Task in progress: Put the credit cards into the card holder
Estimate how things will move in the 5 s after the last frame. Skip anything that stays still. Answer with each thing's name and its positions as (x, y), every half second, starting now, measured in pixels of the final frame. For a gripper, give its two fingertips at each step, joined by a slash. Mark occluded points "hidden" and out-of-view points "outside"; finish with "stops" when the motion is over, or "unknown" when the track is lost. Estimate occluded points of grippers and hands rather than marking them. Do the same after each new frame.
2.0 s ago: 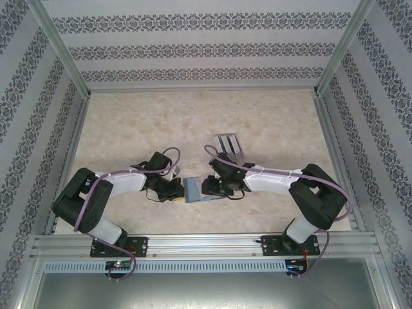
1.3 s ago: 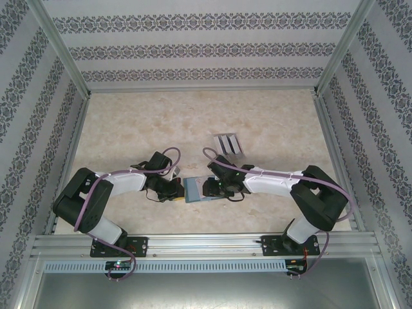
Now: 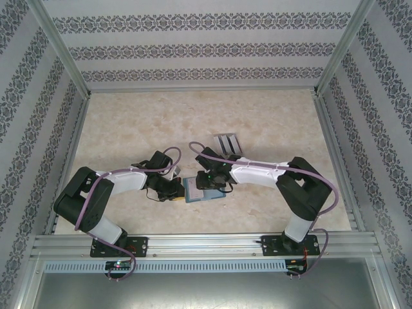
robot's left gripper: (185, 197)/(185, 197) (184, 198)/(184, 198) (183, 197)/(183, 197) (183, 198)/(184, 197) (184, 198)/(184, 197) (183, 197)/(184, 197) (170, 188)/(180, 185) (155, 174)/(170, 171) (159, 168)/(175, 168) (159, 164)/(176, 164) (155, 164)/(173, 163)
robot's right gripper: (200, 185)/(206, 185) (195, 188)/(200, 187) (208, 190)/(218, 190) (208, 191)/(214, 191) (203, 189)/(207, 189) (198, 188)/(203, 188) (188, 193)/(194, 193) (206, 163)/(216, 162) (227, 141)/(238, 141) (225, 142)/(236, 141) (224, 145)/(235, 143)

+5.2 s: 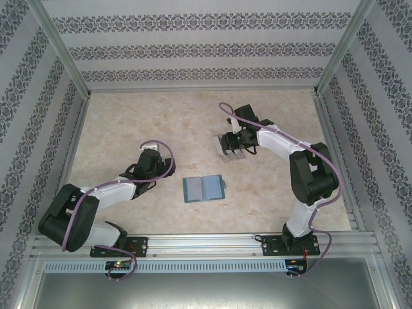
grey slotted card stand: (229, 146) (229, 146) (230, 147) (234, 147) (237, 145) (237, 145) (237, 145) (238, 145) stops
robot's left gripper: (153, 163)/(171, 162) (150, 163)/(168, 161) (150, 163)/(168, 162) (149, 164)/(167, 161) (150, 165)/(169, 162) (154, 168)/(172, 166) (155, 166)/(173, 165) (159, 163)/(176, 163) (164, 166)/(181, 165) stops
robot's right gripper: (225, 145)/(234, 144) (224, 147)/(233, 146) (228, 145)/(237, 143) (234, 144)/(242, 141) (235, 143)/(245, 140) (233, 145)/(243, 143) (233, 144)/(243, 143) (237, 141)/(248, 138) (235, 142)/(246, 141) (233, 140)/(241, 140) (233, 141)/(242, 140)

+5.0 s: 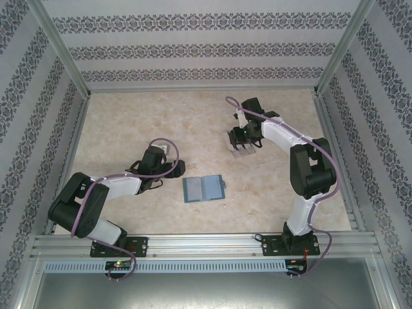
grey slotted card stand: (240, 144) (240, 144) (240, 144) (242, 144) (247, 143) (248, 143) (250, 144) (252, 143) stops
robot's right gripper: (233, 141)/(242, 140) (235, 140)/(246, 137) (237, 143)/(246, 142) (239, 141)/(248, 138) (246, 142)/(256, 139) (247, 142)/(257, 140) (251, 143)/(261, 140) (251, 142)/(258, 141) (254, 142)/(254, 142) (252, 138)/(253, 138) (239, 153)/(239, 153)

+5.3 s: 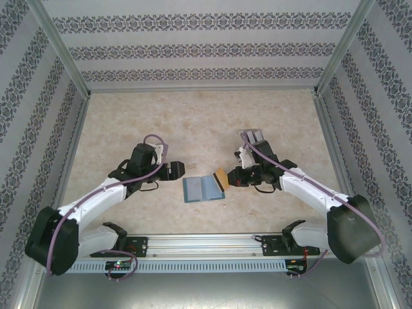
orange card with black stripe: (222, 180) (211, 192) (208, 189) (205, 187) (202, 186) (200, 187) (194, 189) stops
robot's left gripper: (169, 169)/(184, 168) (177, 188)/(187, 188) (177, 193)/(182, 193) (178, 193)/(182, 193) (179, 193)/(182, 192) (179, 193)/(181, 193) (180, 193)/(181, 193) (181, 193)/(181, 193) (179, 183)/(180, 183) stops
robot's right gripper: (227, 181)/(227, 181) (217, 192)/(217, 192) (213, 190)/(213, 190) (212, 187)/(212, 187) (207, 186)/(208, 186) (204, 189)/(206, 190) (200, 191)/(201, 192) (198, 192)/(202, 193) (215, 182)/(221, 182) (210, 193)/(218, 192) (205, 192)/(213, 191)

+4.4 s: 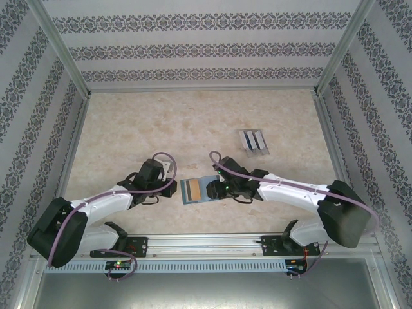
robot's left gripper: (175, 185)/(176, 185) (177, 183)/(178, 183) (177, 187)/(179, 187) (177, 183)/(178, 184) (176, 182)/(178, 183) (174, 182)/(180, 183) (166, 181)/(174, 182) (164, 180)/(174, 181) (160, 178)/(173, 179) (165, 178)/(178, 179) (165, 177)/(178, 179)
robot's right gripper: (210, 191)/(218, 190) (206, 192)/(214, 192) (196, 190)/(204, 190) (189, 186)/(195, 186) (215, 188)/(225, 189) (208, 190)/(217, 191) (187, 199)/(194, 197) (194, 186)/(202, 185) (178, 193)/(186, 192) (203, 163)/(213, 162) (233, 138)/(255, 138)

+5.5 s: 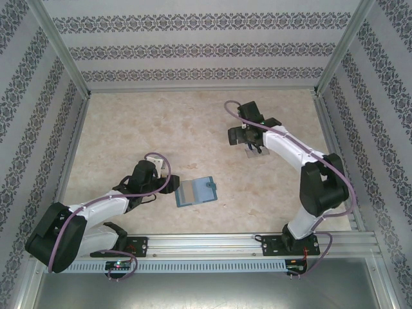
grey slotted card stand: (254, 143) (255, 143) (257, 143) (261, 142) (265, 140) stops
orange card with black stripe: (187, 193) (187, 193) (187, 193) (187, 193) (187, 193) (187, 193) (187, 193) (187, 193) (185, 195) (183, 199) (181, 200)
pink patterned credit card: hidden hidden hidden hidden hidden (220, 158) (202, 189) (202, 190) (200, 191) (196, 192) (194, 192)
robot's left gripper: (165, 177)/(178, 179) (164, 177)/(178, 179) (164, 177)/(178, 179) (164, 178)/(178, 180) (164, 179)/(178, 180) (166, 178)/(180, 180) (167, 182)/(180, 184) (173, 181)/(181, 183) (173, 182)/(180, 183) (171, 184)/(179, 184) (171, 197)/(174, 196)
robot's right gripper: (235, 137)/(256, 134) (245, 142)/(262, 136) (252, 140)/(266, 134) (256, 138)/(265, 134) (255, 136)/(255, 136) (224, 160)/(224, 160) (207, 188)/(207, 188) (206, 191)/(206, 191) (206, 191)/(206, 191) (202, 191)/(202, 191) (198, 192)/(198, 192)

